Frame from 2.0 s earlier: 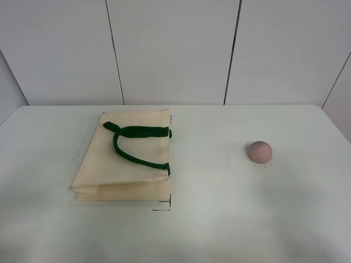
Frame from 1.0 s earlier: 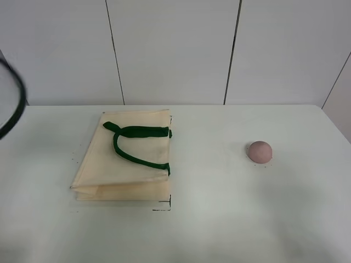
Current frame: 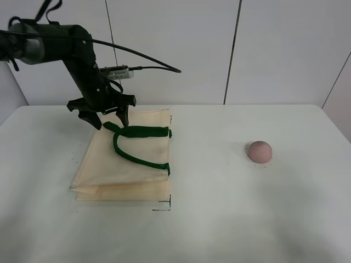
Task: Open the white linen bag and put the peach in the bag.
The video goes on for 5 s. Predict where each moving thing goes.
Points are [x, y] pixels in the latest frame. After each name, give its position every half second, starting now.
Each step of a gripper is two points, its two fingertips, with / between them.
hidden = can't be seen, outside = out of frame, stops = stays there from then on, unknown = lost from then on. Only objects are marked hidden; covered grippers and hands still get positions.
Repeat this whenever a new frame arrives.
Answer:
cream linen bag with green handles: [127, 156] [127, 156] [126, 156] [124, 153] [123, 143] [128, 136] stops
pink peach: [260, 152] [260, 152] [260, 152] [260, 152] [260, 152] [260, 152] [260, 152] [260, 152] [247, 114] [233, 76] [165, 109]
left gripper: [99, 129]/[126, 127] [105, 145]/[129, 144] [115, 151]/[124, 150] [110, 99]/[114, 99] [98, 51]/[104, 51] [93, 36]/[99, 36] stops
right gripper: outside outside outside outside outside outside [261, 136]/[295, 131] [249, 155]/[280, 151] [240, 120]/[263, 113] [230, 82]/[245, 73] [163, 115]/[178, 106]

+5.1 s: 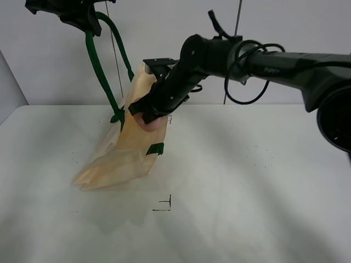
cream linen bag with green handles: [128, 135] [130, 139] [130, 139] [130, 138] [130, 138] [130, 138] [130, 138] [130, 138] [133, 146] [133, 154] [133, 154]
pink peach: [148, 118] [137, 139] [135, 143] [136, 143] [137, 142] [137, 142] [137, 142] [137, 143] [139, 145] hidden hidden
left gripper: [93, 36]/[99, 36] [94, 36]/[100, 37] [94, 36]/[100, 37] [94, 36]/[100, 37] [94, 36]/[100, 37] [94, 36]/[100, 37] [94, 36]/[100, 37] [94, 37]/[101, 38] [103, 64]/[109, 64] [123, 117]/[131, 117] [91, 118]/[117, 119]
right gripper: [146, 123]/[161, 115] [133, 133]/[160, 120] [170, 125]/[200, 114] [218, 111]/[250, 106] [256, 101]/[288, 99] outside outside outside outside outside outside

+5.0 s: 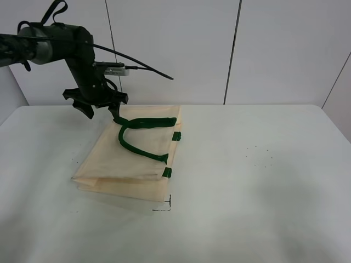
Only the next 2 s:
left gripper: [91, 118]/[117, 119] [55, 122]/[83, 121] [24, 143]/[49, 140] [0, 202]/[1, 195] outside

